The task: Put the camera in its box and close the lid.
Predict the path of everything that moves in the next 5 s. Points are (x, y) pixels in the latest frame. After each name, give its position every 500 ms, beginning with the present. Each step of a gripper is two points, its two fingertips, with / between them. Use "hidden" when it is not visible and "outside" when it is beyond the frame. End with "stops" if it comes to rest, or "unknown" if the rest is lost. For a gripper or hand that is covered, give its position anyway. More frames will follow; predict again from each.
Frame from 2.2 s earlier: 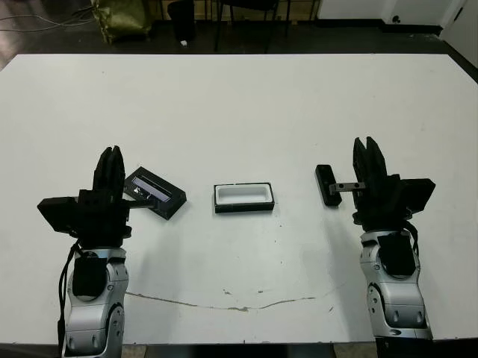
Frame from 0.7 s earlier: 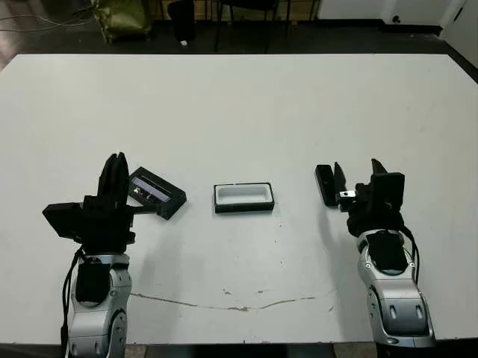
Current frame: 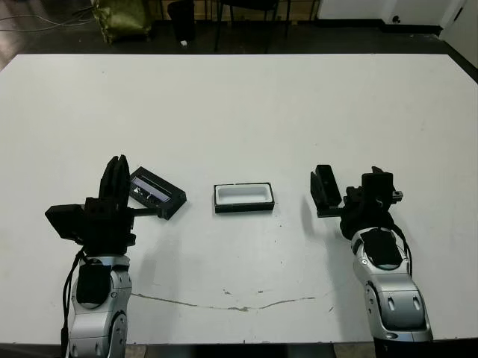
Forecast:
small black camera: (329, 185) (329, 185) (329, 185) (329, 185) (329, 185) (330, 185) (331, 184) (332, 175) (330, 135) (290, 142) (254, 164)
right gripper: (311, 172)/(373, 166) (309, 175)/(367, 172) (306, 178)/(361, 177) (304, 183)/(359, 182) (305, 186)/(357, 186) (314, 185)/(351, 186) (323, 185)/(344, 184) (323, 178)/(345, 175) (324, 144)/(345, 134) (289, 153)/(300, 135) (256, 173)/(258, 150)

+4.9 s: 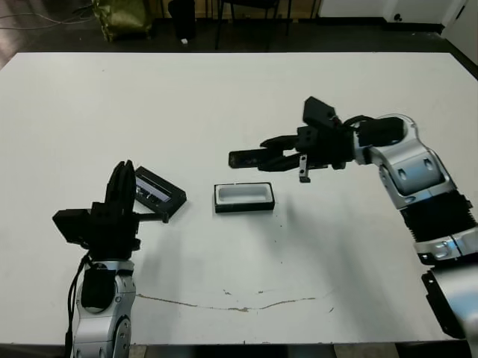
small black camera: (255, 158) (246, 186) (243, 194) stops
left gripper: (122, 161)/(129, 160) (124, 163)/(131, 163) (125, 165)/(131, 163) (125, 165)/(131, 164) (125, 165)/(132, 164) (125, 166)/(132, 165) (124, 165)/(132, 164) (119, 155)/(126, 154) (128, 116)/(136, 118) (157, 102)/(160, 109) (166, 156)/(158, 166)
right gripper: (258, 168)/(260, 145) (249, 193)/(248, 172) (249, 201)/(247, 181) (246, 201)/(244, 181) (244, 199)/(243, 171) (243, 185)/(250, 140) (271, 165)/(295, 126) (325, 162)/(350, 150) (344, 166)/(355, 163) (349, 165)/(361, 162) (355, 164)/(366, 161)

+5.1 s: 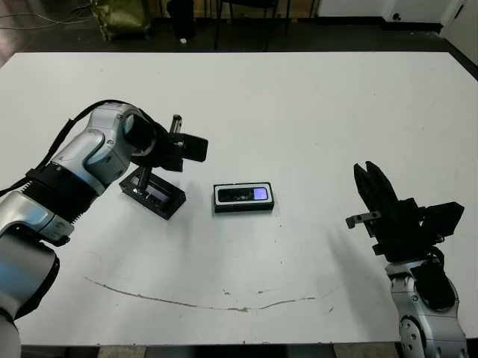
black box lid: (153, 193) (152, 196) (142, 200) (132, 203) (124, 204) (121, 200) stops
left gripper: (168, 167)/(158, 177) (173, 187)/(165, 195) (160, 195)/(153, 202) (147, 202)/(140, 209) (143, 200)/(133, 209) (150, 182)/(134, 200) (138, 175)/(127, 191) (112, 174)/(115, 183) (87, 173)/(104, 175) (81, 171)/(133, 182) (76, 180)/(133, 182)
right gripper: (356, 164)/(367, 161) (356, 163)/(367, 160) (357, 164)/(368, 161) (358, 164)/(370, 162) (358, 166)/(370, 163) (356, 168)/(368, 165) (354, 170)/(365, 167) (350, 171)/(361, 169) (347, 173)/(358, 171) stops

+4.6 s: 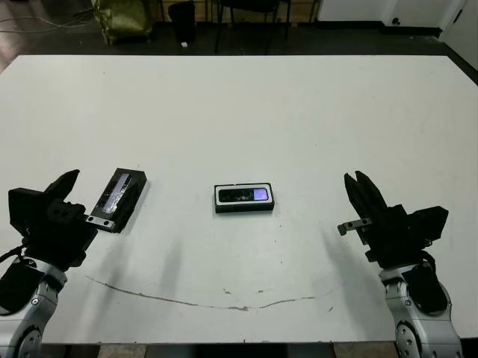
left gripper: (79, 170)/(137, 183) (75, 182)/(131, 181) (75, 184)/(129, 185) (79, 188)/(132, 191) (87, 192)/(139, 197) (90, 199)/(141, 204) (88, 203)/(139, 207) (86, 207)/(136, 210) (88, 205)/(137, 207) (93, 200)/(130, 205) (98, 198)/(131, 204)

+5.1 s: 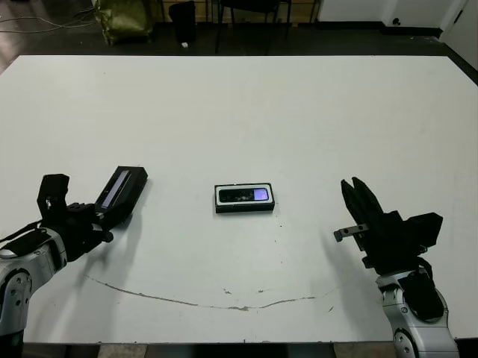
black box lid: (121, 194) (132, 167) (149, 142) (191, 145) (211, 153) (218, 168) (224, 181) (233, 187) (238, 191) (239, 191) (243, 190)
left gripper: (99, 198)/(132, 204) (106, 174)/(143, 185) (120, 147)/(158, 167) (167, 136)/(189, 169) (192, 143)/(208, 174) (200, 157)/(212, 187) (206, 168)/(216, 199) (215, 173)/(222, 205) (219, 178)/(227, 210) (219, 180)/(229, 212) (224, 181)/(235, 212)

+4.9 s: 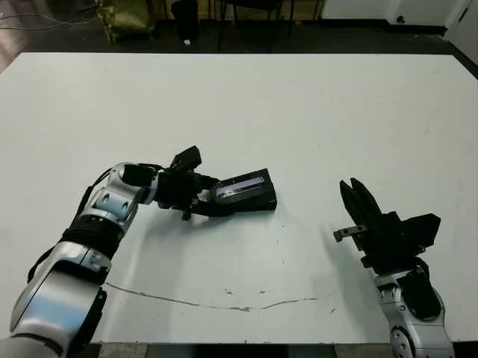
black box lid: (242, 190) (247, 192) (251, 196) (251, 197) (245, 196) stops
left gripper: (223, 181)/(235, 212) (228, 181)/(238, 212) (232, 180)/(240, 213) (232, 179)/(239, 214) (246, 178)/(244, 226) (232, 159)/(240, 204) (219, 139)/(236, 183) (212, 130)/(235, 166) (236, 163)/(245, 171) (242, 177)/(248, 179) (242, 184)/(249, 186)

